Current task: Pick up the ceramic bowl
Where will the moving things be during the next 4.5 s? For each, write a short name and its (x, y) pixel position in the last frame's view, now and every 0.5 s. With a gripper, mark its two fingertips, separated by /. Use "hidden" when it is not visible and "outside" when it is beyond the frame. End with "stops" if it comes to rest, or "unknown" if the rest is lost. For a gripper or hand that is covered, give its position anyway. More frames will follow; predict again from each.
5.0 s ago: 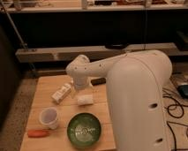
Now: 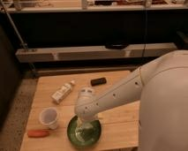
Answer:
green ceramic bowl: (84, 130) (84, 130) (84, 130) (84, 130) (83, 131) (81, 130) (79, 128) (78, 127) (78, 126) (77, 125)
robot's right gripper: (99, 117)/(79, 125) (99, 118)/(79, 125) (103, 121)/(86, 124) (101, 122)/(89, 124) (99, 123)/(90, 124) (96, 123)/(92, 124) (95, 122)/(91, 122) (94, 121)/(91, 122) (94, 120)/(90, 121) (93, 118)/(89, 119)

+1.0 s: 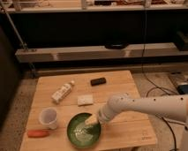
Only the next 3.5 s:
green ceramic bowl: (84, 130) (84, 130) (83, 131) (81, 130) (79, 128) (78, 127) (78, 126) (77, 125)
robot's right gripper: (103, 121)/(86, 124) (101, 122)/(89, 124) (99, 123)/(90, 124) (96, 123)/(92, 124) (95, 122)/(91, 122) (94, 121)/(91, 122) (94, 120)/(90, 121) (93, 118)/(89, 119)

